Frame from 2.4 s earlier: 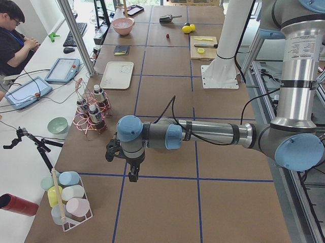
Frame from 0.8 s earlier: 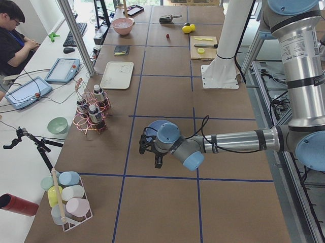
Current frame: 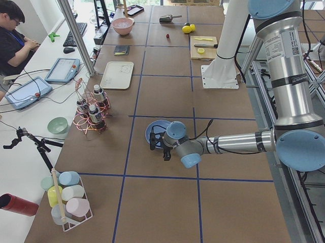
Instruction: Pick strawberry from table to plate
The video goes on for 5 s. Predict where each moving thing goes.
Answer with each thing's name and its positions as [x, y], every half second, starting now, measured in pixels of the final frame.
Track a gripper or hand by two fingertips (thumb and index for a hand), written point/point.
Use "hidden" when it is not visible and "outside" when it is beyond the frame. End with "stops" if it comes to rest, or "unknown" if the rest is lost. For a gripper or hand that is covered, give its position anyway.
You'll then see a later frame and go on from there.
blue plate: [160, 134] [160, 134] [160, 134] [160, 134] [160, 134] [160, 132] [156, 115] [149, 91] [151, 73] [155, 69] [160, 72]
robot's left gripper: [163, 157]/[163, 142] [155, 157]/[155, 143] [156, 155]/[156, 143] [160, 154]/[160, 143] [162, 153]/[162, 144] [162, 147]/[162, 146] [167, 136]/[167, 135] [153, 106]/[153, 105] [155, 81]/[154, 81] [163, 76]/[163, 75] [166, 80]/[166, 79]

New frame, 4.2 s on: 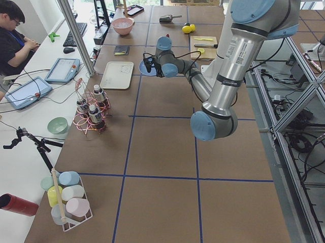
blue plate: [152, 67] [156, 70] [161, 73] [164, 74] stops
robot's left gripper: [159, 76]/[158, 76] [164, 78]/[163, 77] [167, 80]/[167, 80] [168, 81]/[166, 77] [160, 80]/[157, 70] [149, 77]/[147, 67] [142, 76]/[141, 66] [140, 77]/[139, 67] stops
robot's right gripper: outside [158, 0]/outside [157, 0]/outside [157, 1]/outside [158, 5]/[158, 2] [156, 16]/[156, 12] [159, 29]/[160, 24] [163, 36]/[163, 31] [164, 38]/[164, 33] [165, 38]/[164, 34] [165, 39]/[165, 35]

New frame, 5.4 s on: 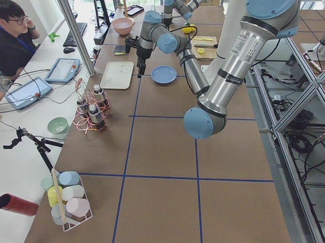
red strawberry: hidden hidden hidden [162, 42] [164, 56] [165, 70] [166, 74] stops
hand on the left: outside outside outside outside [20, 37]/[23, 36] [21, 40]/[25, 42] stops
hand on the right: [26, 22]/[25, 18] [32, 28]/[32, 25] [38, 34]/[40, 33] [30, 36]/[33, 35] [13, 32]/[15, 29] [4, 25]/[4, 21] [2, 24]/[1, 20] [5, 28]/[5, 25] [11, 34]/[12, 31] [13, 36]/[16, 34] [15, 39]/[19, 37]
robot's left gripper: [139, 78]/[139, 68] [138, 78]/[138, 68] [134, 83]/[136, 74] [124, 101]/[129, 92] [117, 133]/[125, 121] [120, 147]/[128, 134] [121, 149]/[129, 136] [121, 149]/[129, 136] [123, 154]/[131, 140] [129, 167]/[137, 152] [134, 174]/[140, 156]
robot's right gripper: [166, 39]/[165, 37] [164, 36]/[164, 35] [158, 34]/[158, 32] [159, 43]/[159, 41] [163, 60]/[163, 58] [163, 74]/[164, 72] [164, 77]/[164, 74] [163, 77]/[164, 74] [160, 72]/[161, 65] [156, 48]/[157, 41] [154, 26]/[153, 20]

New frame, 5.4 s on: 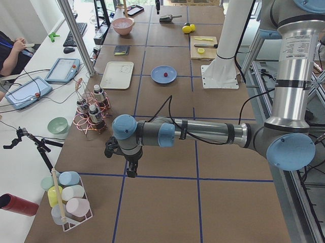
hand on the right: [17, 41]/[21, 39] [12, 35]/[14, 32] [7, 28]/[7, 26] [4, 24]/[1, 20] outside outside outside outside outside outside outside
robot's right gripper: [157, 16]/[156, 11] [161, 8]/[159, 5] stops

